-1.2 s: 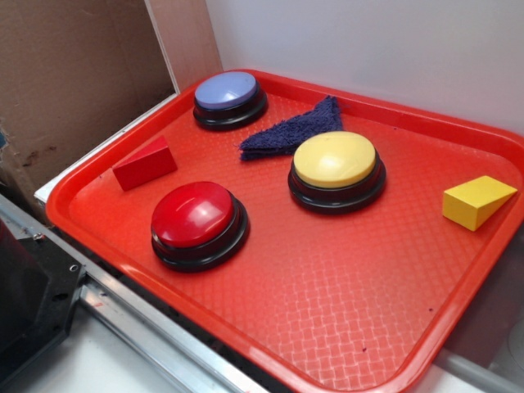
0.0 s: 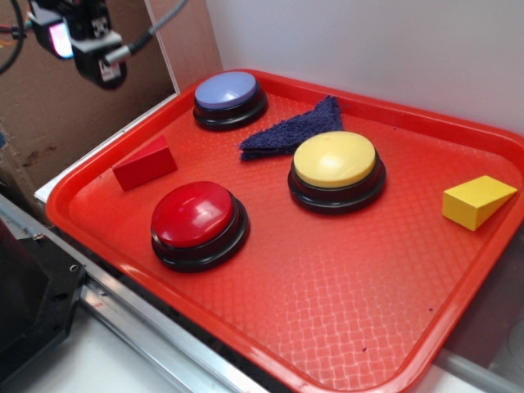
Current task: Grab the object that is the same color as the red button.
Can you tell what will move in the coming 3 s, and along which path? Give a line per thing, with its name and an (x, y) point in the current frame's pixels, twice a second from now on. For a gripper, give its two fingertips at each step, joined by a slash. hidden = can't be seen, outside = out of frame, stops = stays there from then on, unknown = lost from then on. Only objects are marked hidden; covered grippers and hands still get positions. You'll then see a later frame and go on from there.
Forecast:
red triangular block: (145, 163) (145, 163) (145, 163) (145, 163) (145, 165) (138, 140) (133, 124)
black robot gripper: (65, 57)/(111, 87) (77, 115)/(114, 143) (100, 138)/(135, 166) (125, 159)/(156, 189) (129, 173)/(156, 201) (122, 147)/(146, 170) (117, 131)/(141, 152)

